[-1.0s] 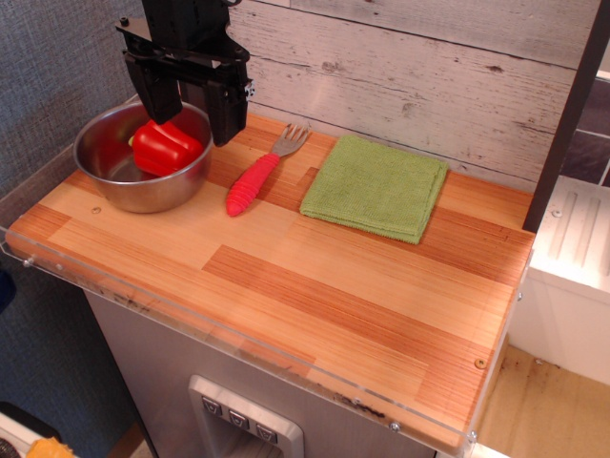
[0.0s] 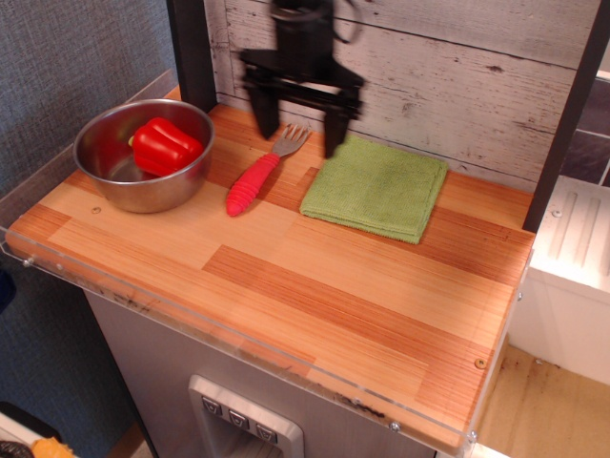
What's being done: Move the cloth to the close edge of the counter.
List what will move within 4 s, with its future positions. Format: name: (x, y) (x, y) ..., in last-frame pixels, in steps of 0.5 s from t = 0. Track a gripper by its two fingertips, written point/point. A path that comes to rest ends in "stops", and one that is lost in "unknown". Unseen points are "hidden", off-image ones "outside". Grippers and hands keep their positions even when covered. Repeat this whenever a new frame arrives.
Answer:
green folded cloth: (375, 187) (375, 187) (375, 187) (373, 193) (358, 220) (323, 281) (313, 311) stops
black robot gripper: (268, 137)/(329, 158) (315, 169)/(372, 187) (329, 183)/(385, 202) (335, 195)/(388, 217) (318, 219)/(370, 245) (280, 272)/(332, 308) (269, 302)/(319, 343) (272, 250)/(329, 288) (275, 198)/(339, 233)

